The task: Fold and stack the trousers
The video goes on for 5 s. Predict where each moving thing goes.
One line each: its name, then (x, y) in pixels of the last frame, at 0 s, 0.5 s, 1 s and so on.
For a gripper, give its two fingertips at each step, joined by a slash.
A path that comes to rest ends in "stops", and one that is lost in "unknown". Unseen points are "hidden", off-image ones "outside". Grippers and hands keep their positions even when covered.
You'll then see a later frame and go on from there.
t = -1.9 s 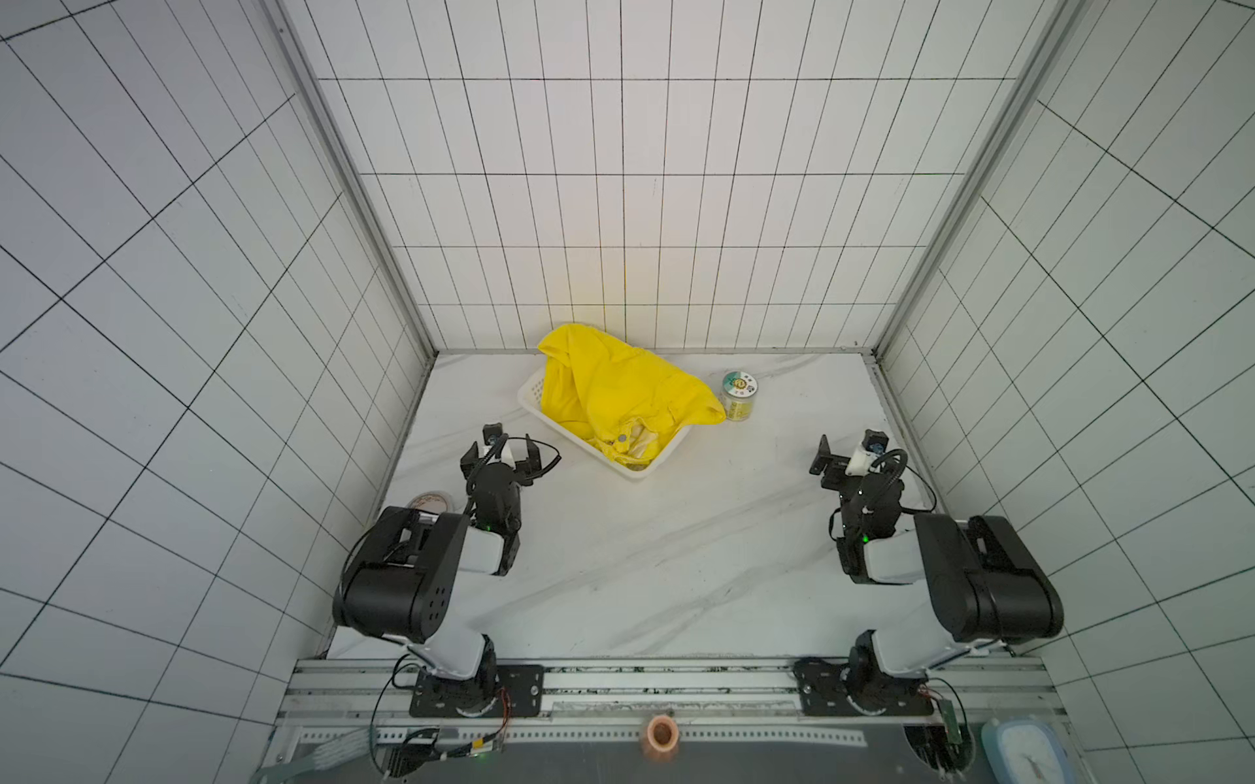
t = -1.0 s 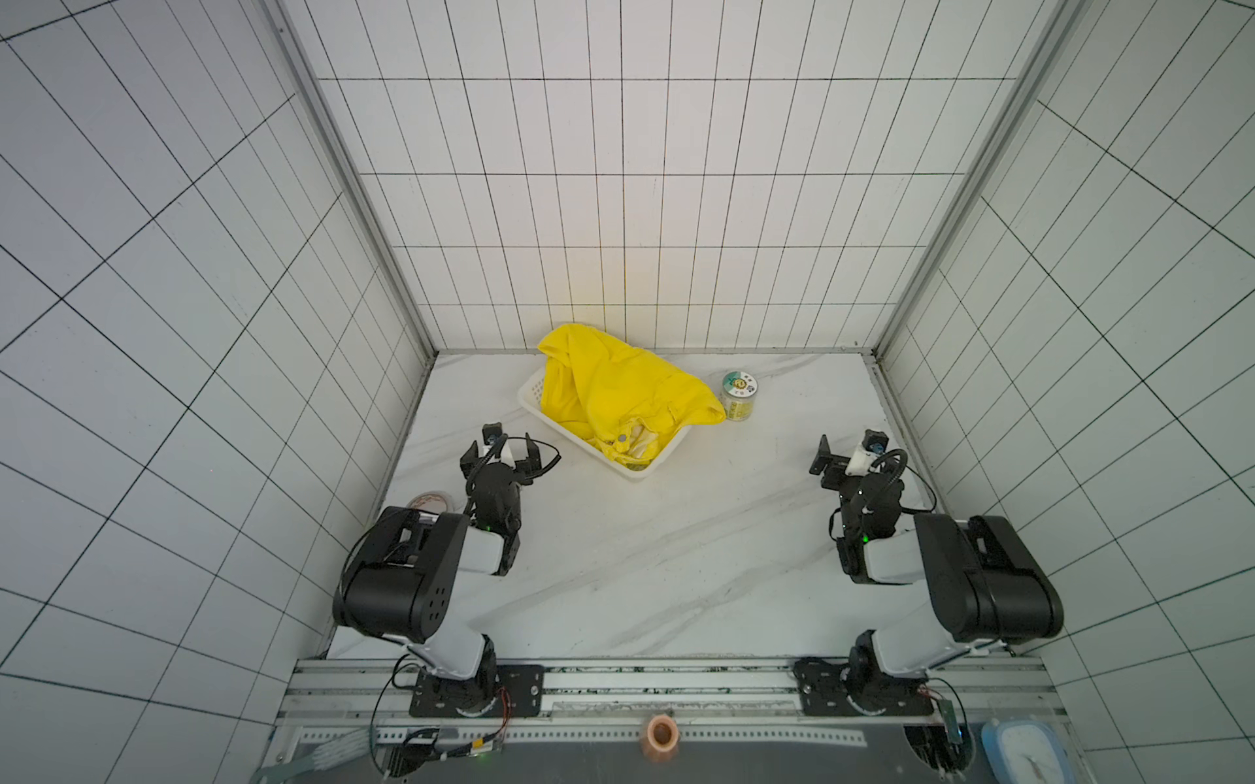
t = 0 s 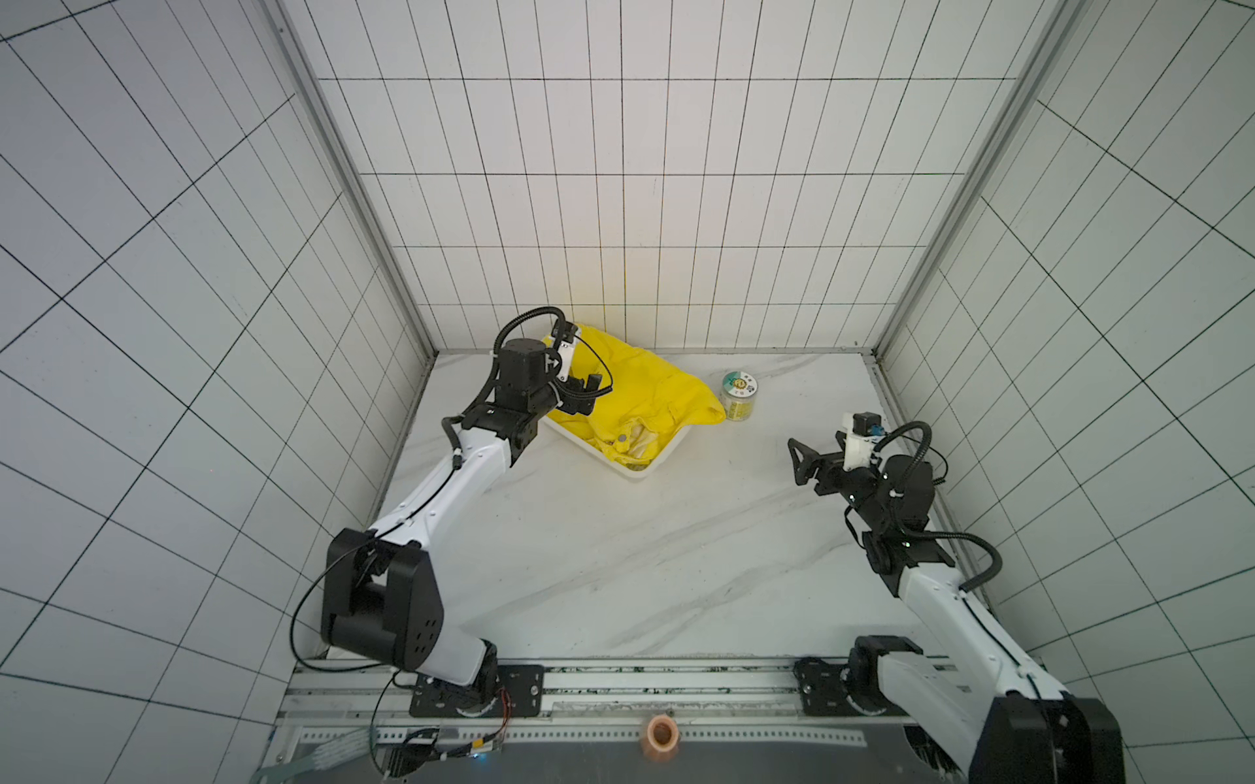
yellow trousers: (622, 396) (622, 396) (623, 397) (622, 398) (585, 390) (544, 409) (532, 431) (535, 441) (501, 446) (448, 447) (433, 491)
white plastic basket: (610, 408) (610, 408) (610, 408) (610, 408) (610, 408) (610, 408) (609, 408) (605, 406) (613, 391) (628, 369) (633, 361)
robot's left gripper: (555, 362)/(598, 378) (603, 381)/(639, 398) (602, 409)/(630, 416) (618, 395)/(619, 395) (558, 315)/(559, 315) (465, 354)/(466, 354) (462, 381)/(464, 381) (468, 391)/(469, 391) (414, 412)/(415, 412) (309, 417)/(311, 416) (343, 404)/(345, 403)
robot's right gripper: (790, 440)/(835, 434) (753, 469)/(789, 456) (727, 477)/(760, 463) (723, 454)/(756, 454) (689, 430)/(716, 442) (674, 425)/(691, 434) (666, 422)/(681, 429) (670, 408)/(677, 411) (697, 385)/(703, 387) (711, 358)/(716, 360) (706, 352)/(713, 355)

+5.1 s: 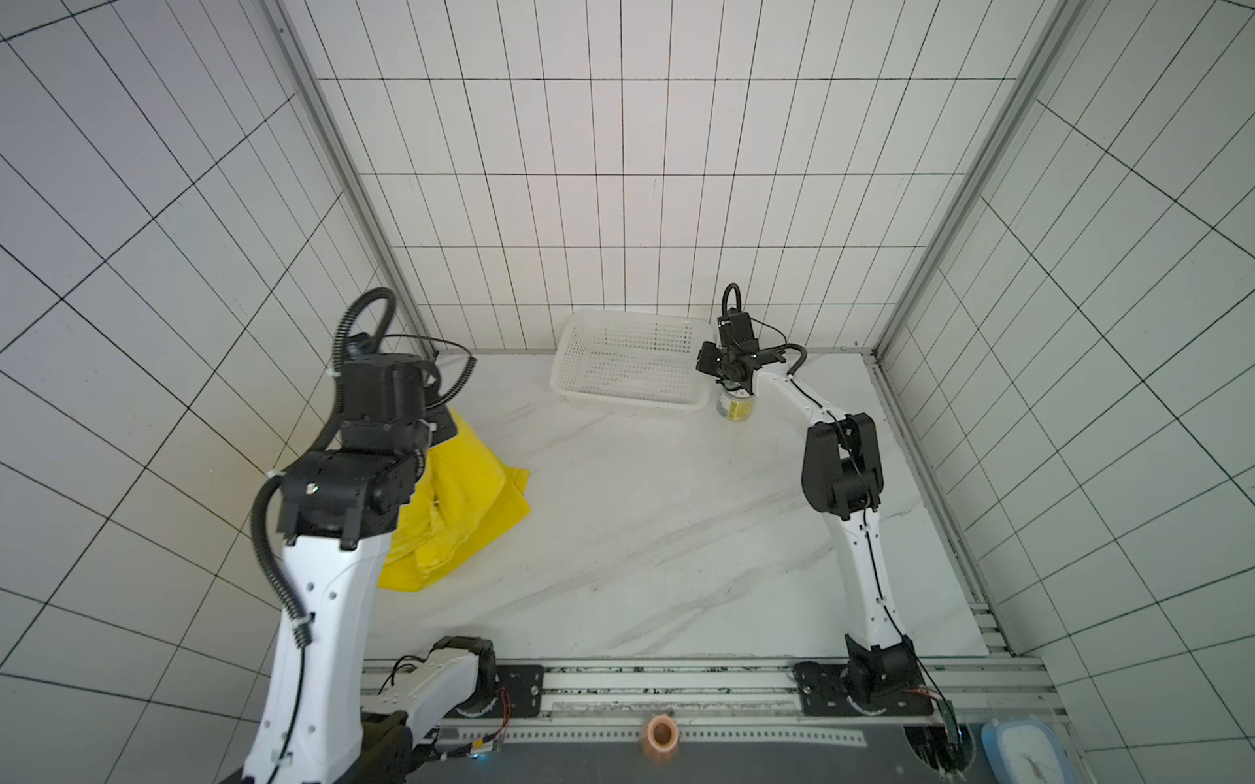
yellow trousers: (435, 506) (580, 498) (604, 517) (606, 520) (603, 517) (609, 517) (633, 513) (643, 478) (643, 431) (677, 455) (673, 480)
robot's left gripper: (414, 406)/(416, 406) (596, 449)/(597, 449) (666, 484)/(682, 484) (570, 439)/(609, 447) (498, 461)/(540, 462) (465, 461)/(506, 461) (495, 462)/(498, 463) (488, 419)/(488, 419) (442, 372)/(443, 372) (511, 384)/(511, 384) (575, 416)/(578, 417)
robot's right gripper: (704, 356)/(713, 358) (696, 352)/(717, 356) (741, 351)/(775, 347) (753, 481)/(787, 477) (724, 519)/(752, 514) (747, 509)/(749, 509) (780, 492)/(782, 492) (810, 439)/(813, 438) (863, 389)/(866, 388) (882, 388)/(886, 387) (876, 434)/(879, 433)

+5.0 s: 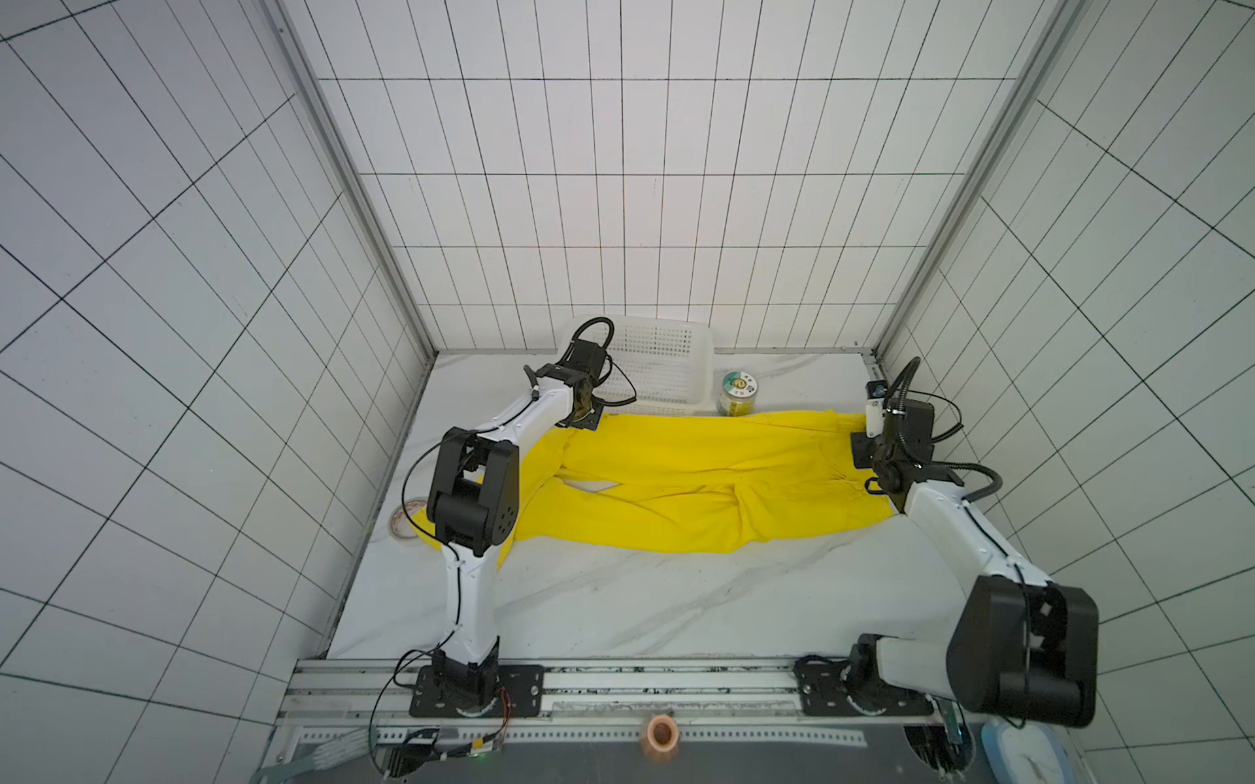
robot's left gripper: (575, 416)/(578, 417) (542, 420)/(561, 425) (499, 492)/(529, 495) (497, 543)/(526, 539) (508, 535)/(508, 535) (500, 492)/(501, 492) (508, 507)/(508, 507) (496, 516)/(507, 514) (502, 518)/(504, 517) (491, 519)/(497, 518) (483, 483)/(483, 483)
robot's right gripper: (876, 434)/(879, 433) (857, 445)/(875, 444) (847, 419)/(888, 420) (809, 466)/(849, 474) (788, 492)/(824, 504) (795, 503)/(832, 522) (797, 503)/(834, 523) (806, 501)/(845, 525) stops

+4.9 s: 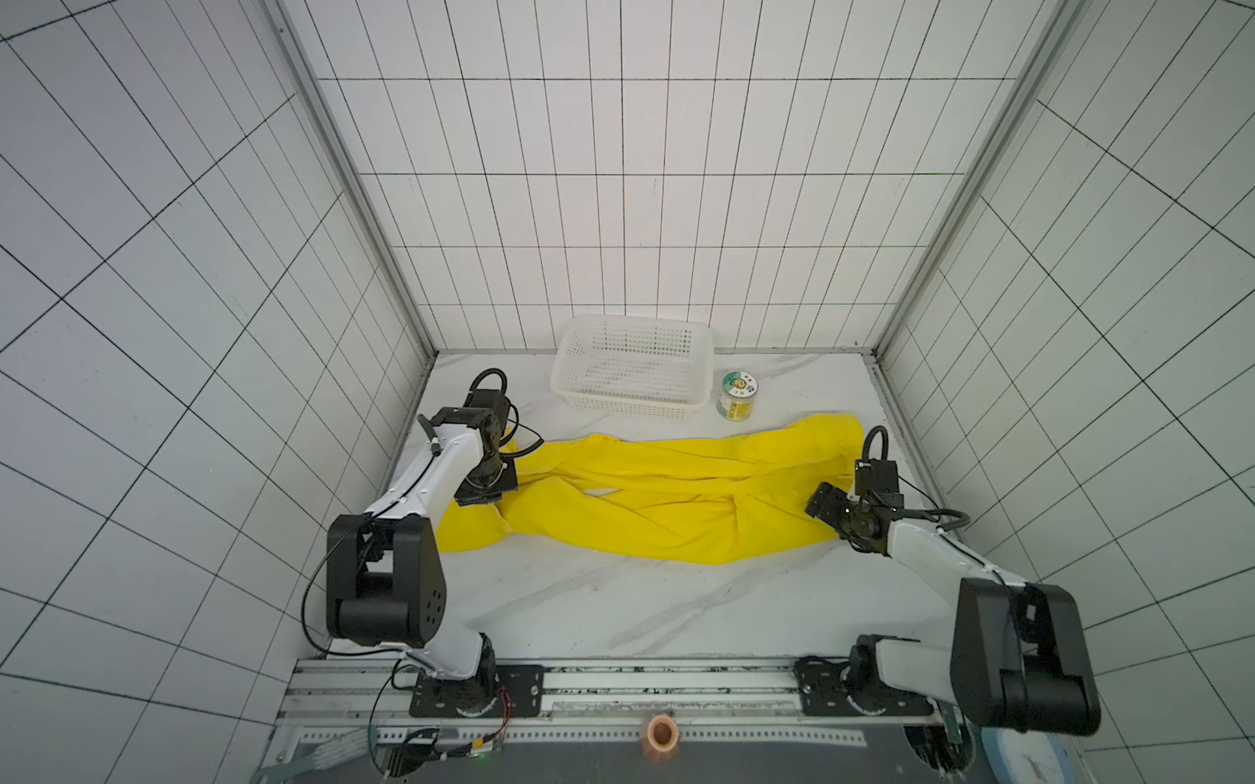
robot's left gripper: (489, 500)/(489, 500) (471, 424)/(471, 423) (468, 416)/(470, 416) (447, 404)/(469, 403) (449, 404)/(481, 398) (466, 419)/(497, 414) (498, 402)/(528, 402) (495, 427)/(517, 430) (494, 419)/(495, 420) (460, 402)/(465, 403) (453, 400)/(475, 403)
robot's right gripper: (813, 501)/(850, 525) (819, 502)/(856, 528) (821, 503)/(858, 529) (828, 517)/(867, 544) (831, 507)/(871, 532) stops

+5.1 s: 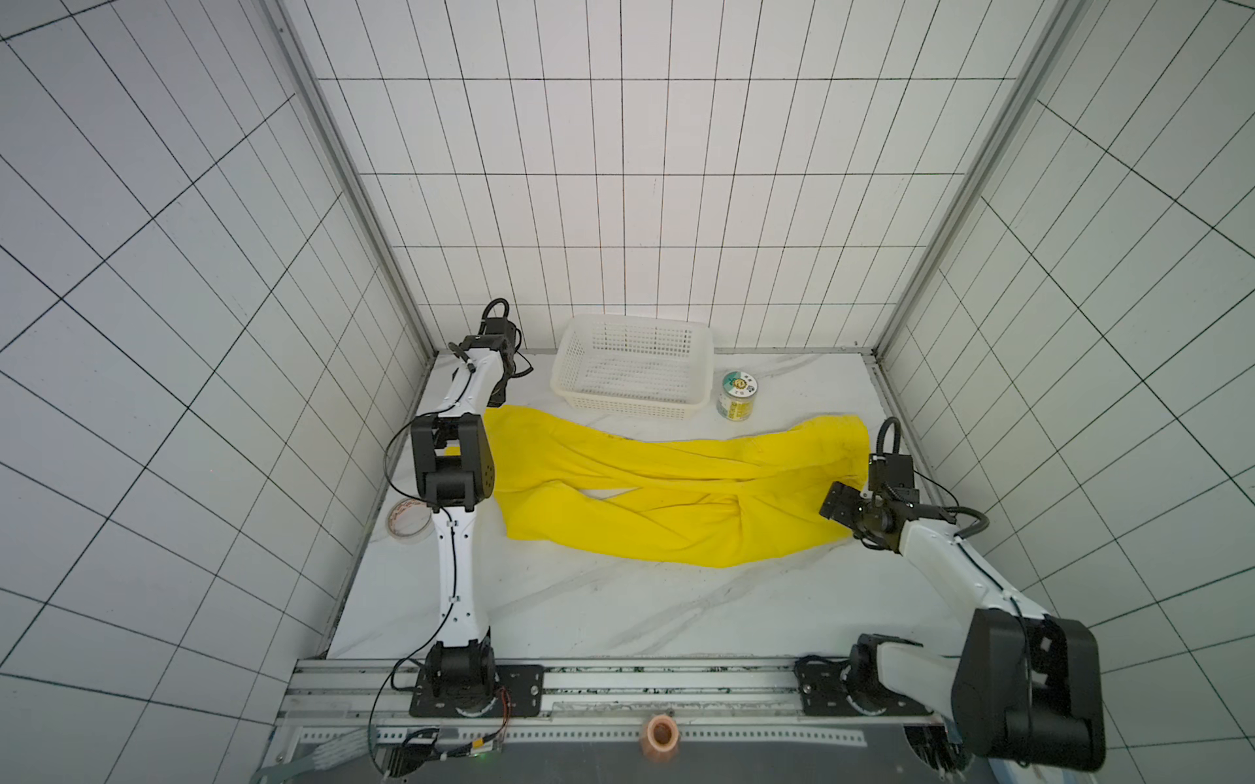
yellow trousers: (665, 486) (665, 486) (665, 486) (666, 486) (673, 482) (671, 494) (671, 494) (671, 494) (663, 457) (689, 455) (682, 497)
robot's left gripper: (455, 399)/(479, 402) (482, 435)/(511, 432) (494, 522)/(523, 516) (521, 535)/(529, 532) (509, 486)/(510, 486) (502, 511)/(503, 510) (505, 510)/(505, 510) (504, 509)/(504, 509) (486, 443)/(486, 442) (475, 444)/(475, 444) (485, 530)/(485, 530)
robot's right gripper: (827, 502)/(869, 523) (840, 503)/(885, 526) (833, 506)/(872, 528) (849, 510)/(855, 513) (876, 485)/(883, 488) (871, 480)/(898, 495) (840, 518)/(874, 545) (853, 526)/(855, 528) (890, 444)/(892, 445) (918, 414)/(920, 416) (890, 527)/(895, 532)

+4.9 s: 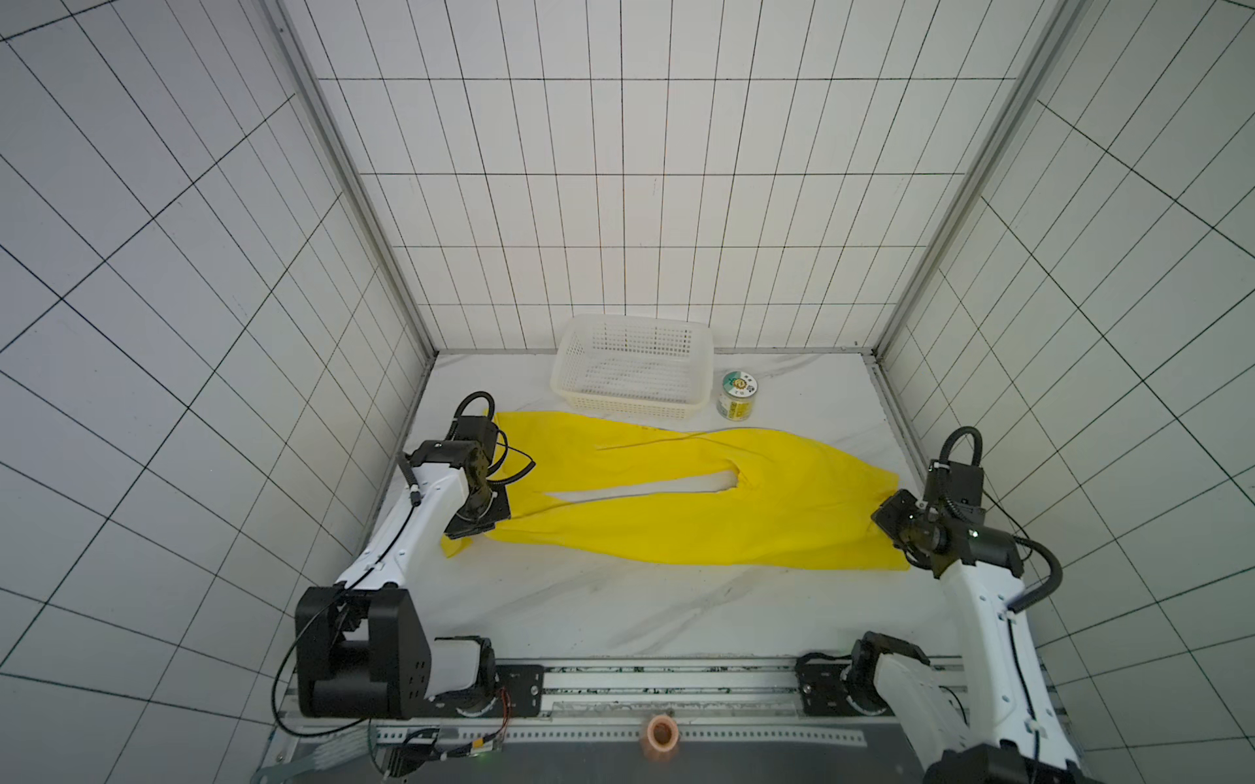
robot's left gripper: (483, 528)/(484, 528) (476, 530)/(488, 525) (519, 494)/(542, 489) (598, 514)/(620, 514) (649, 521)/(669, 528) (606, 506)/(631, 516) (551, 501)/(577, 503) (593, 504)/(618, 513) (698, 526)/(714, 554) (759, 547)/(768, 579) (765, 534)/(770, 550)
robot's right gripper: (893, 518)/(895, 521) (895, 527)/(915, 550) (895, 481)/(920, 502) (855, 535)/(876, 560) (854, 528)/(878, 555) (859, 502)/(887, 524) (854, 484)/(887, 508) (870, 532)/(899, 568) (853, 532)/(861, 544) (849, 528)/(850, 530) (852, 512)/(853, 514)

